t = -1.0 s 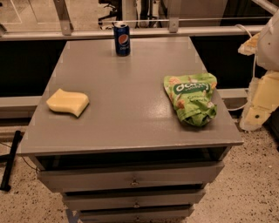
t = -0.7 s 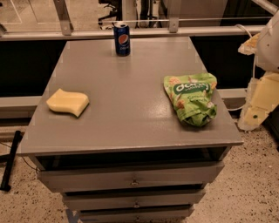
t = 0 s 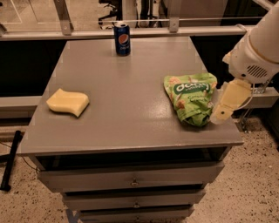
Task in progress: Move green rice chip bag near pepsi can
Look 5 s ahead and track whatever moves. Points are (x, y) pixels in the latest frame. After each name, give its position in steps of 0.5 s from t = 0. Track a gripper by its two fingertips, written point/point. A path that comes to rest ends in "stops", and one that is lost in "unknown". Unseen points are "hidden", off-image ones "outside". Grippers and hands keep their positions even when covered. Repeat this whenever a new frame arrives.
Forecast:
green rice chip bag: (191, 98) (191, 98) (191, 97) (192, 95) (192, 89) (192, 82) (193, 75) (189, 68) (174, 61) (162, 55) (153, 47)
robot gripper: (214, 121)/(224, 60) (202, 117)/(220, 65) (192, 118)/(213, 77) (186, 118)/(204, 90) (185, 113)/(191, 104) (188, 104)/(194, 96) (191, 96)/(196, 88) (189, 88)/(193, 80) (175, 78)/(180, 72) (163, 69)/(168, 63) (154, 61)/(158, 55)

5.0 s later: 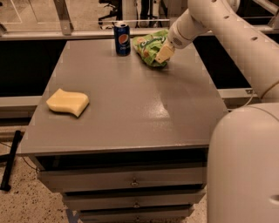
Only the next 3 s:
green rice chip bag: (153, 47) (148, 46) (145, 46) stops
robot gripper: (154, 61)/(158, 55) (149, 59)/(153, 53) (146, 58)/(150, 52) (147, 62)/(153, 48) (149, 65)/(157, 43) (156, 67)/(165, 38) (172, 65)/(183, 34)

